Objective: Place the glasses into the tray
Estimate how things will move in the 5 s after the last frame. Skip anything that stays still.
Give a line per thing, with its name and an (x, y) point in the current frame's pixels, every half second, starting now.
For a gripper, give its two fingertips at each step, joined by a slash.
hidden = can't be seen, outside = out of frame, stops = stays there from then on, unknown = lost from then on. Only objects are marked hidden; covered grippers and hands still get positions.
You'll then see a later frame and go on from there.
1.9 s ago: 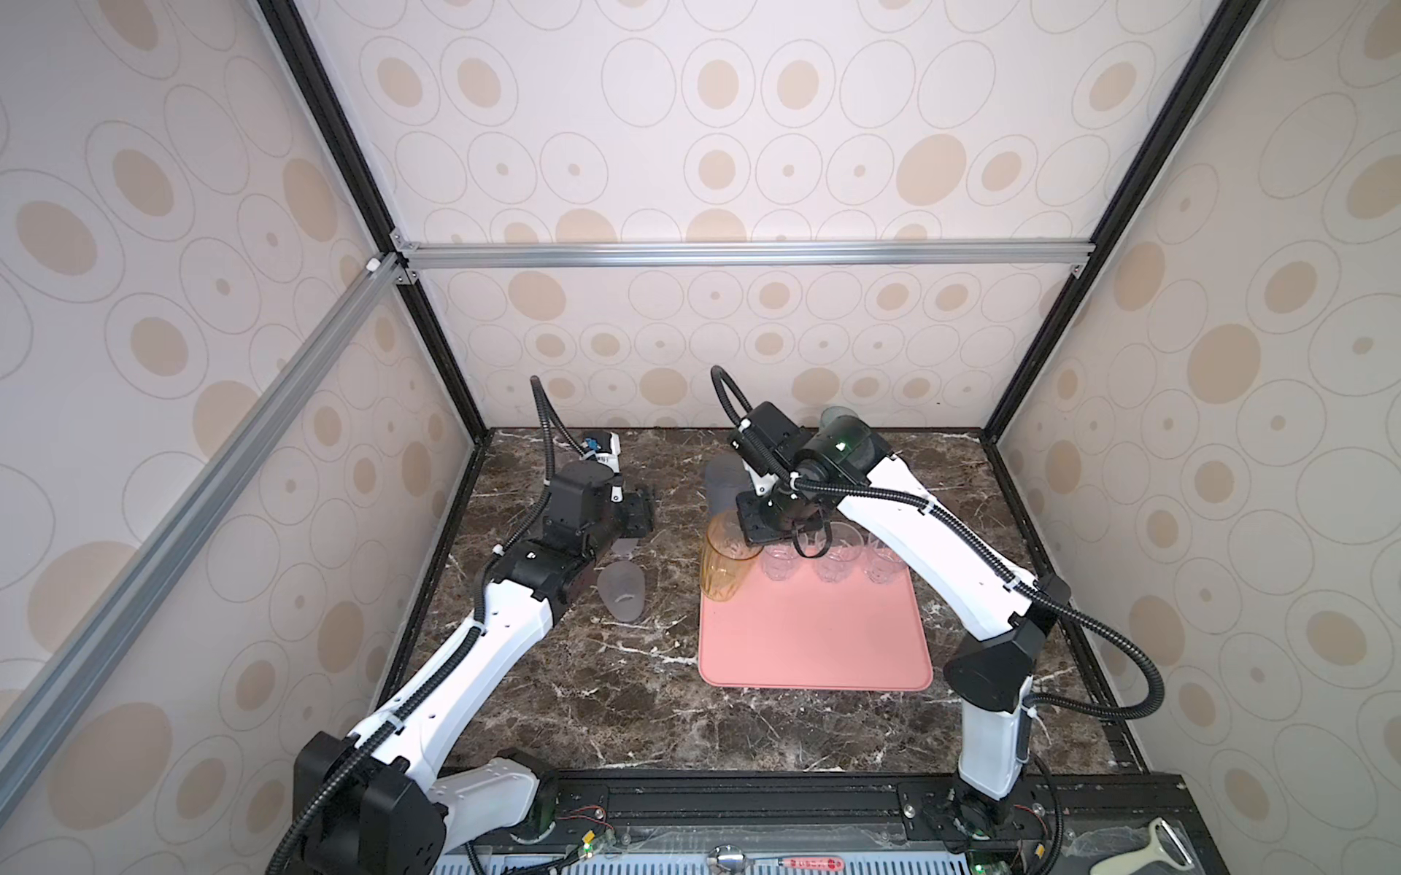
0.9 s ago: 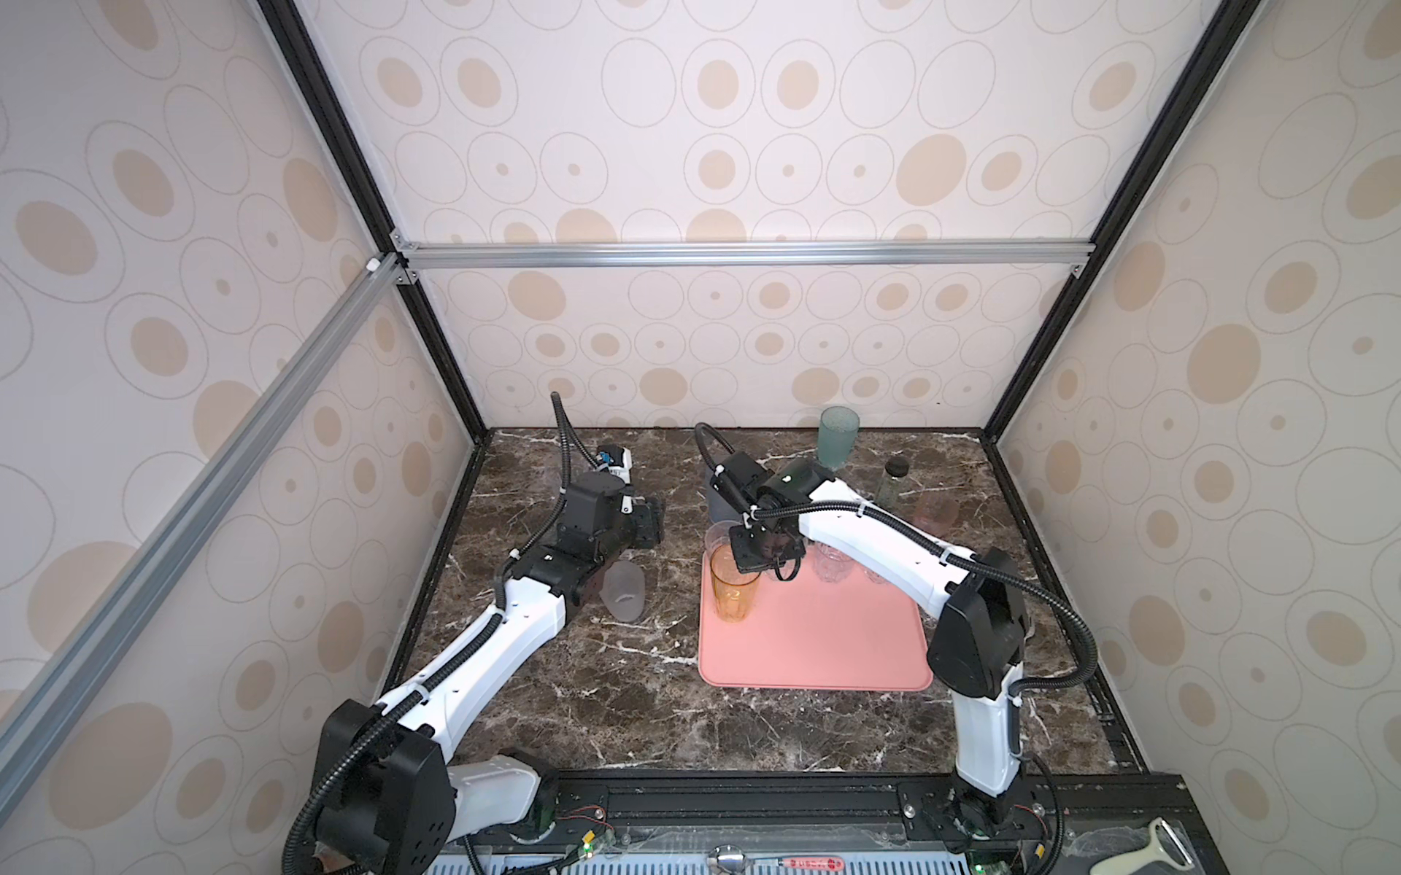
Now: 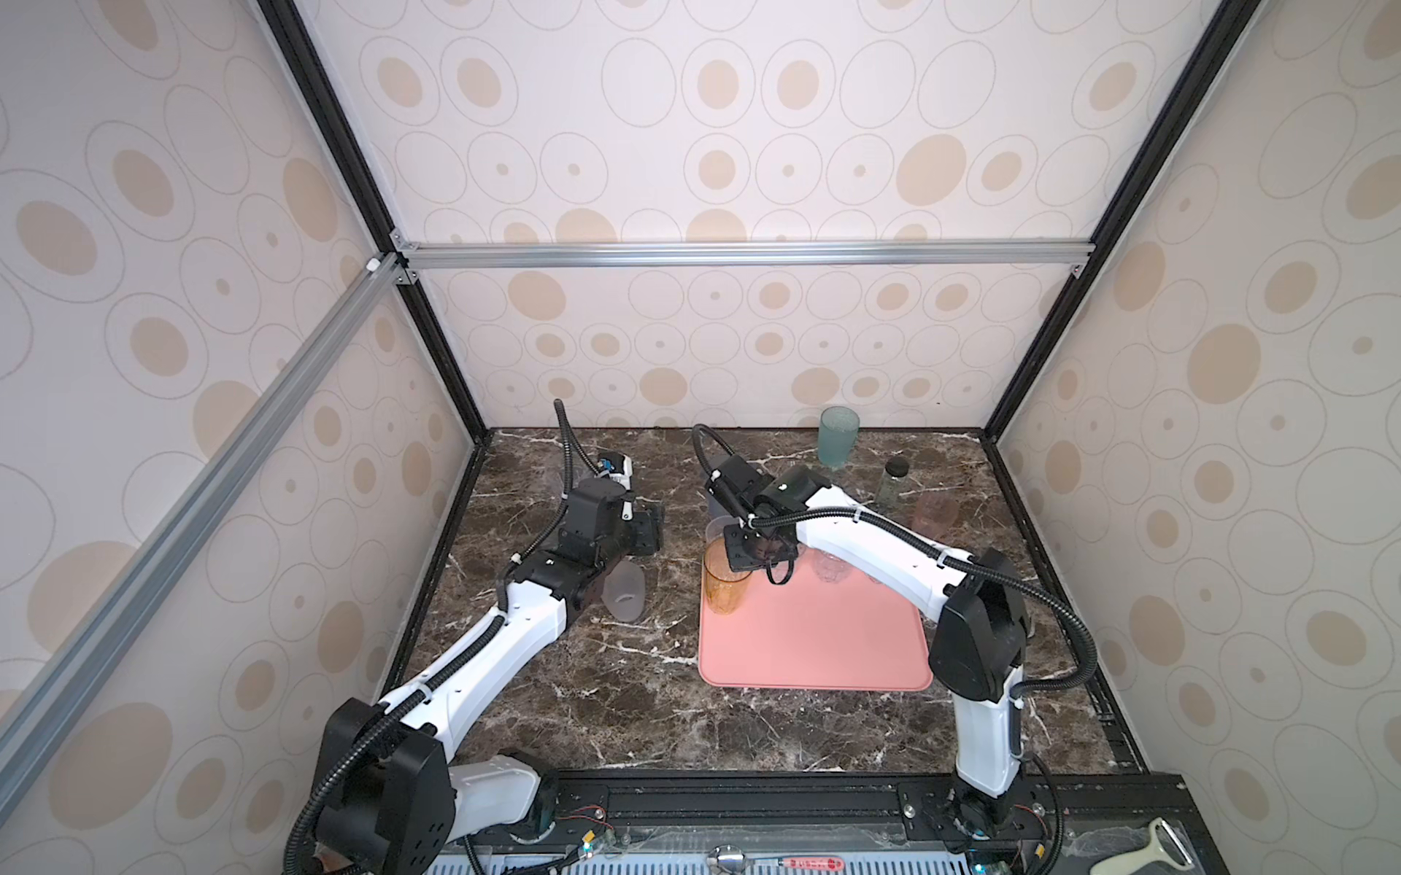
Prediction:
tall blue-purple glass: (727, 486) (727, 486) (727, 486) (727, 486) (727, 486) (727, 486) (727, 486) (736, 466) (754, 457) stops
left gripper: (659, 516)/(661, 540) (659, 516)/(661, 540) (659, 518)/(661, 542) (673, 486)/(674, 512) (710, 458)/(706, 481) (721, 455)/(717, 476) (731, 464)/(727, 475) (729, 453)/(725, 464) (745, 457)/(743, 468) (747, 462)/(745, 474) (738, 451)/(738, 472)
right gripper: (736, 560)/(744, 564) (736, 564)/(744, 569) (733, 564)/(746, 571) (761, 530)/(778, 536) (777, 533)/(794, 540) (779, 534)/(797, 541) (779, 536)/(797, 542) (777, 523)/(795, 529) (769, 460)/(774, 481) stops

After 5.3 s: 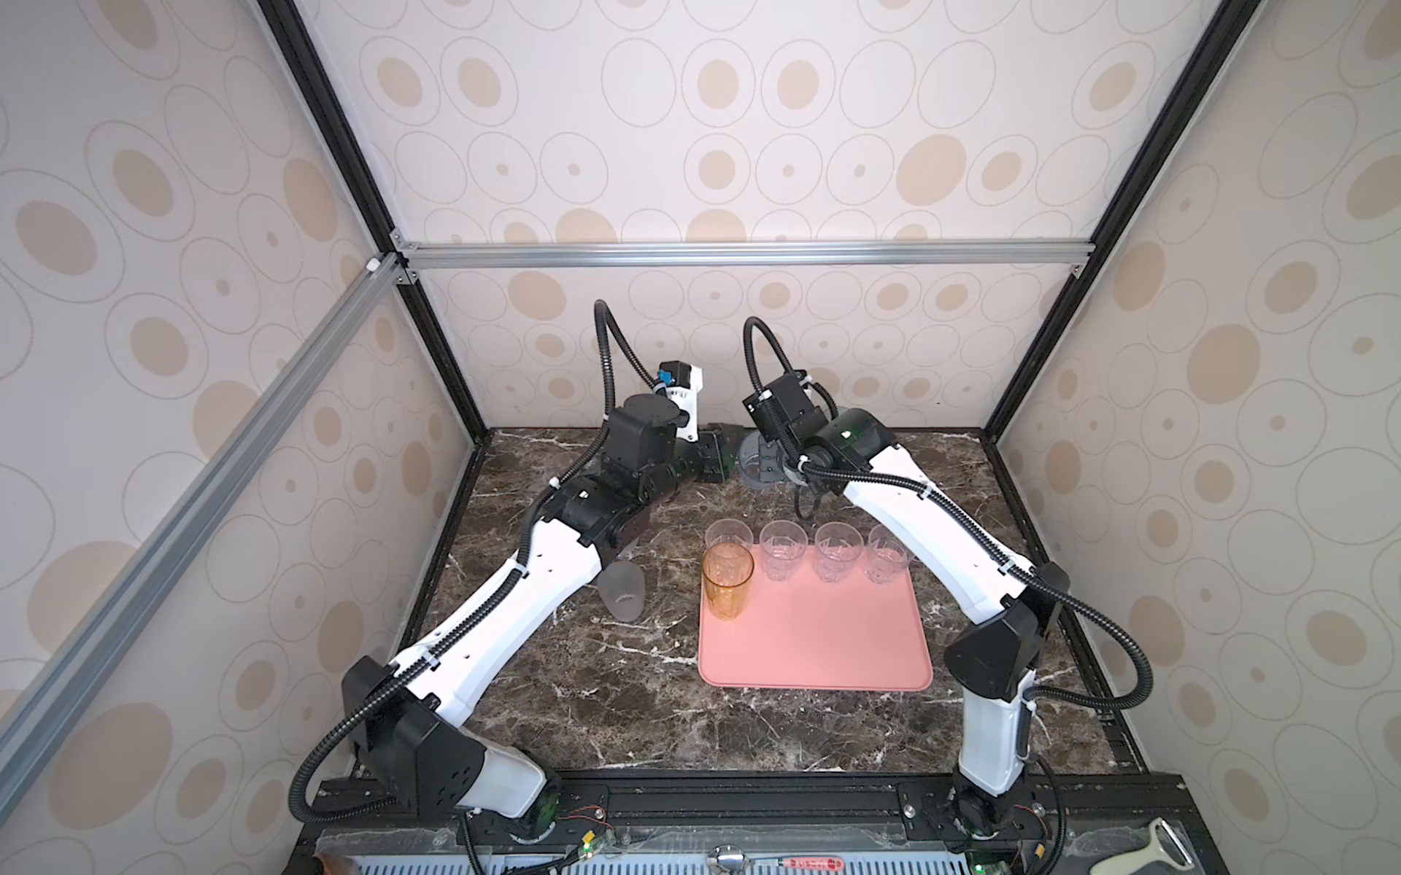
tall blue-purple glass: (760, 459) (798, 522) (792, 587) stops
left gripper: (733, 444)/(733, 470) (680, 484)/(682, 511) (678, 500)/(678, 526) (682, 501)/(682, 527) (684, 501)/(684, 527) (692, 489)/(692, 515) (722, 478)/(723, 503) (765, 474)/(768, 495) (796, 470)/(801, 490) (794, 468)/(799, 489) (792, 457)/(796, 479)
right gripper: (771, 457)/(775, 468) (814, 510)/(821, 517) (803, 574)/(812, 578) (791, 570)/(800, 574) (791, 568)/(802, 574) (809, 523)/(824, 532) (828, 474)/(842, 485) (839, 440)/(849, 455) (847, 417)/(853, 433) stops

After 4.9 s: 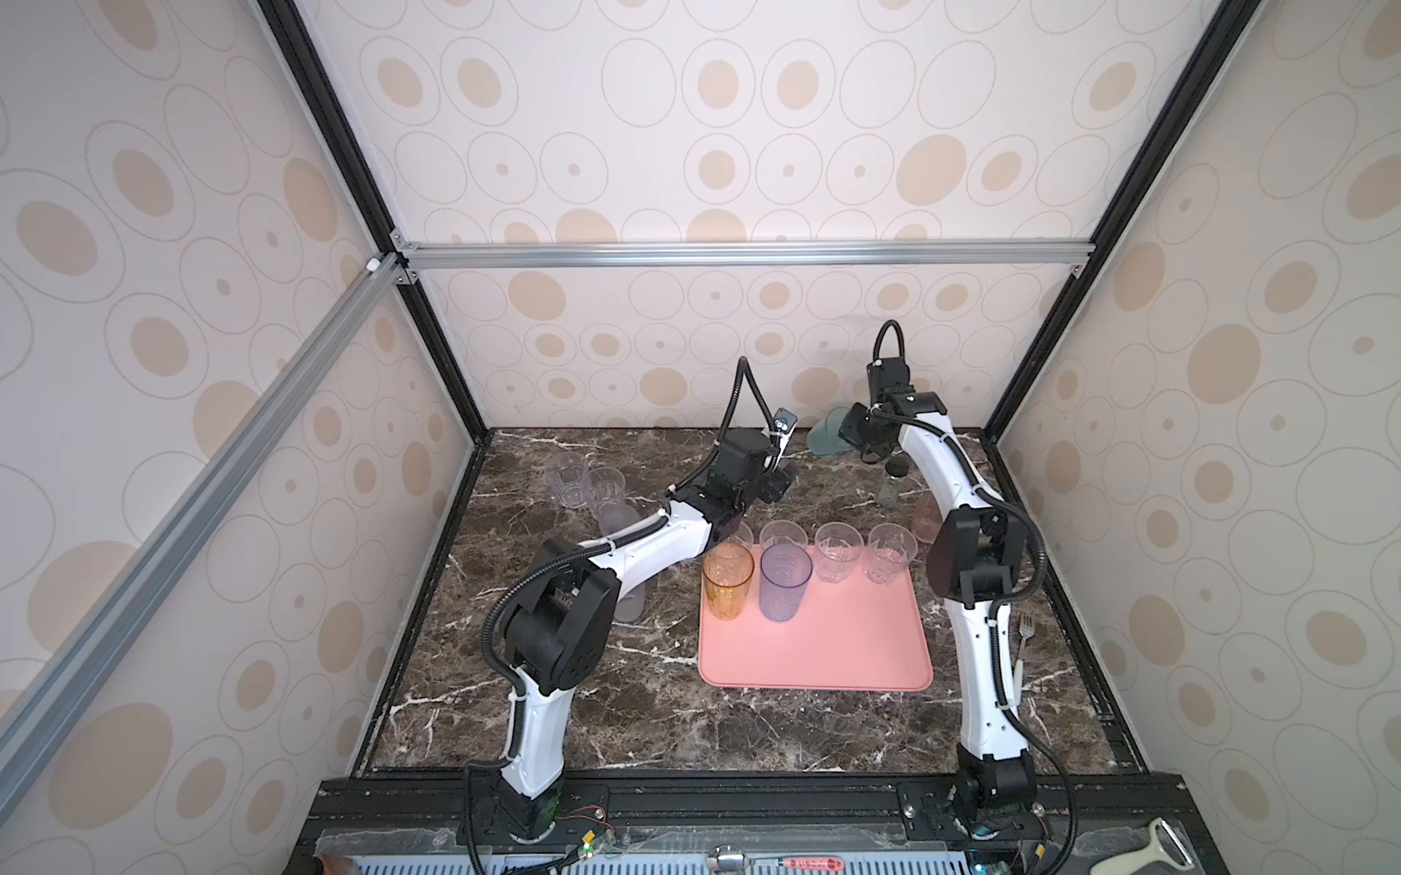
frosted teal glass: (832, 431) (831, 447) (860, 535) (845, 575) (841, 587) stops
left gripper: (792, 466)/(797, 488) (784, 445)/(783, 469) (758, 483)/(753, 509) (759, 501)/(755, 526) (761, 509)/(756, 533) (763, 510)/(758, 534) (766, 507)/(762, 531) (791, 503)/(787, 527) (833, 508)/(828, 531) (845, 514)/(838, 536) (844, 514)/(837, 536)
right gripper: (843, 427)/(847, 435) (847, 444)/(852, 455) (880, 525)/(887, 533) (857, 566)/(865, 571) (847, 578)/(856, 583) (844, 576)/(854, 582) (847, 566)/(860, 573) (879, 529)/(895, 539) (926, 492)/(939, 506) (937, 494)/(947, 508) (937, 499)/(946, 511)

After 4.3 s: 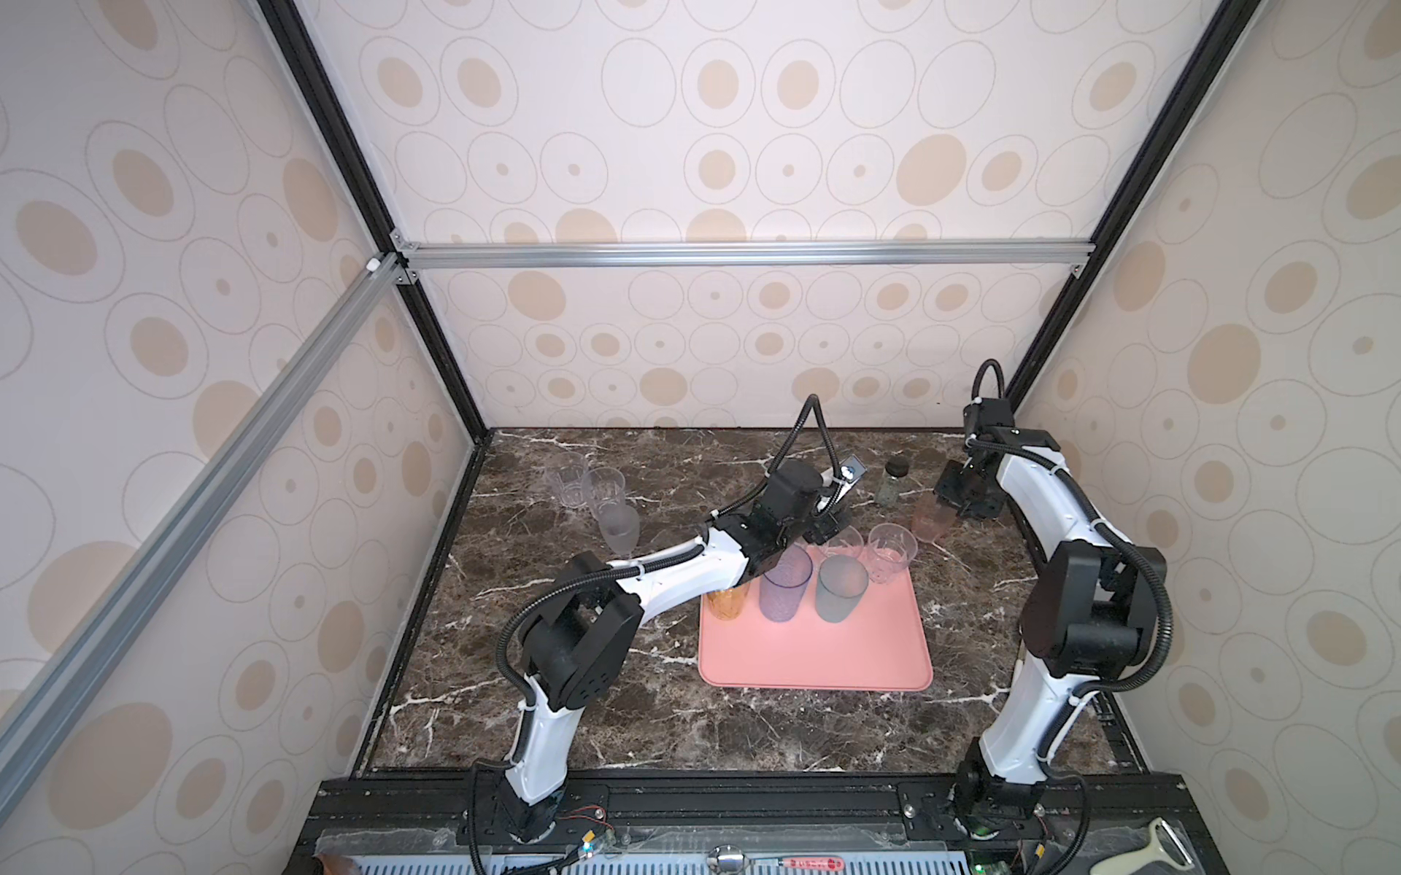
short pink glass: (930, 516) (937, 512) (944, 508) (949, 504) (946, 499) (927, 519) (906, 540) (909, 585) (909, 595) (895, 593) (895, 593)
left gripper: (845, 514)/(838, 536) (844, 514)/(838, 536) (843, 514)/(837, 536) (842, 511)/(836, 533) (841, 495)/(836, 519) (824, 512)/(819, 537) (807, 530)/(800, 556) (826, 553)/(816, 579) (828, 567)/(817, 591) stops
right gripper: (937, 492)/(948, 507) (937, 497)/(946, 510) (937, 502)/(945, 512) (940, 503)/(947, 512) (956, 493)/(962, 502) (942, 515)/(949, 524) (927, 540)/(933, 549) (927, 583)/(934, 592) (916, 591)/(922, 600) (897, 584)/(904, 593) (897, 584)/(904, 593)

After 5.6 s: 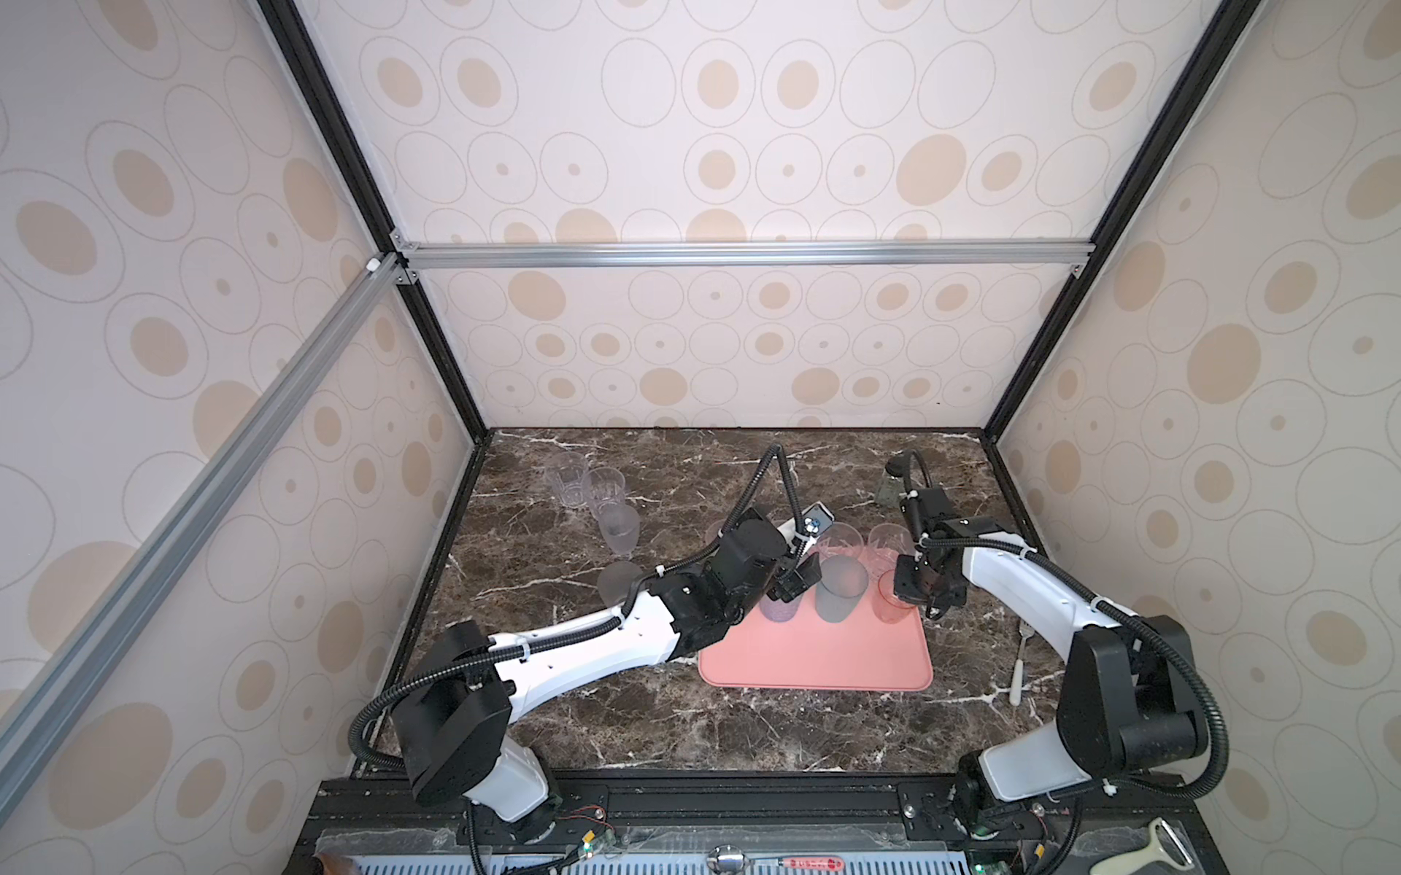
clear faceted glass: (571, 481) (571, 481) hidden (571, 481) (571, 481) (571, 481) (571, 481) (563, 466) (571, 441) (646, 442) (704, 455)
left gripper: (821, 564)/(812, 588) (768, 522)/(761, 547) (659, 476)/(658, 500) (573, 455)/(575, 478) (556, 455)/(558, 477) (556, 457)/(558, 477) (558, 462)/(560, 473) (555, 457)/(557, 466) (563, 441)/(566, 452) (633, 449)/(635, 460) (694, 464)/(697, 475)
right gripper: (895, 582)/(906, 595) (904, 547)/(919, 560) (859, 525)/(874, 538) (767, 491)/(784, 502) (726, 487)/(744, 498) (726, 495)/(744, 506) (727, 497)/(744, 507) (725, 500)/(742, 511) (714, 506)/(732, 517) (713, 510)/(731, 521) (740, 509)/(757, 521)

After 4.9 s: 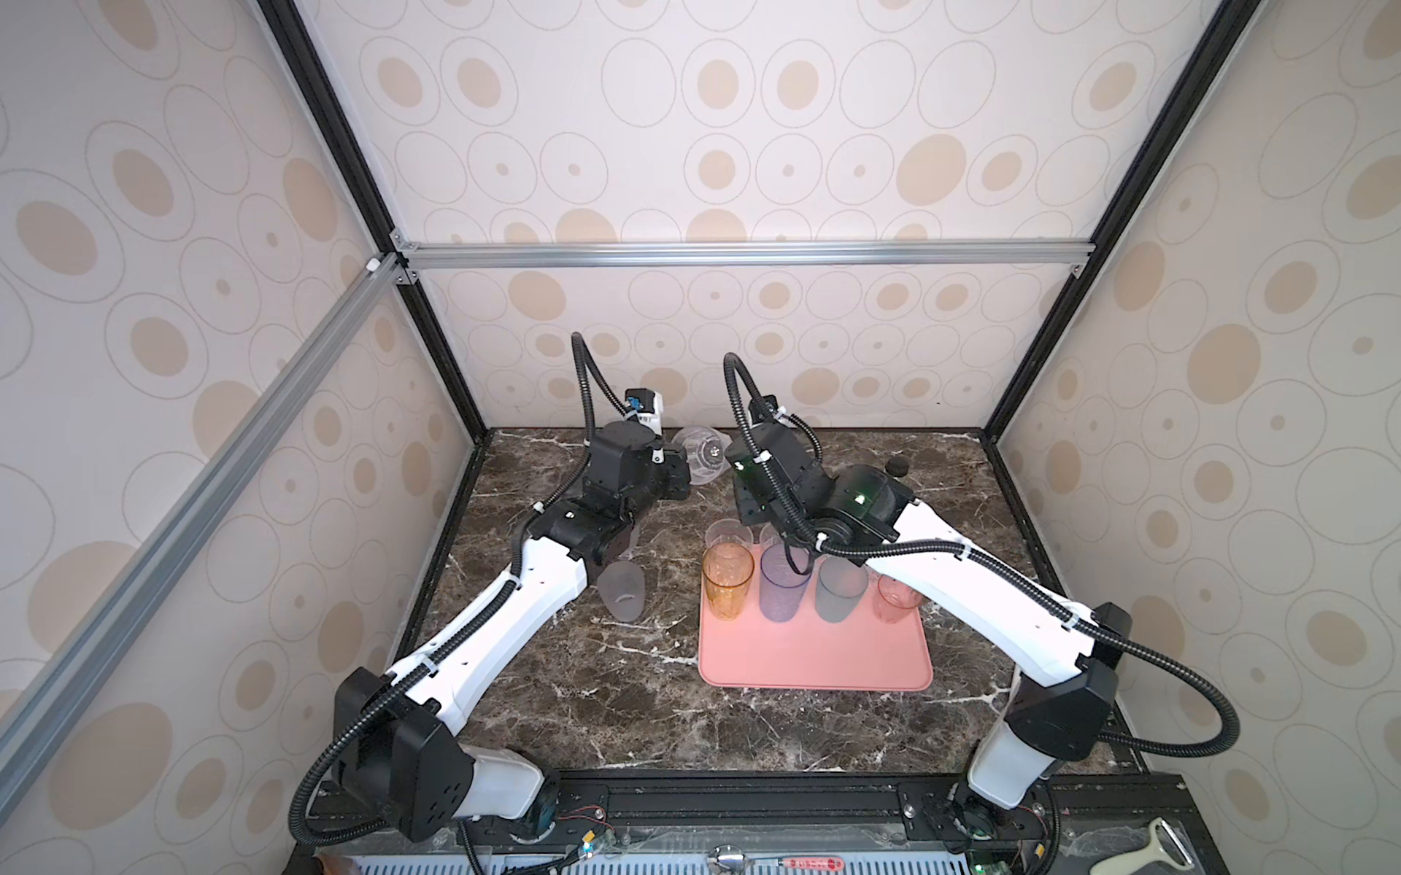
clear faceted glass: (698, 453) (729, 466) (742, 468) (755, 473) (763, 478) (771, 495) (771, 548) (757, 623) (735, 652) stops
left gripper: (687, 462)/(690, 472) (722, 472)/(725, 483) (733, 474)/(736, 485) (744, 473)/(747, 484) (752, 471)/(752, 487) (729, 485)/(729, 507) (704, 511)/(704, 537) (687, 543)/(687, 569) (677, 565)/(677, 591) (668, 569)/(668, 595) (665, 567)/(665, 593)
right gripper: (738, 510)/(755, 521) (751, 507)/(766, 521) (755, 489)/(766, 506) (755, 479)/(764, 498) (762, 480)/(769, 491) (778, 496)/(785, 504) (785, 548)/(792, 557) (767, 626)/(775, 633) (736, 658)/(745, 665) (725, 658)/(733, 665) (722, 655)/(732, 662)

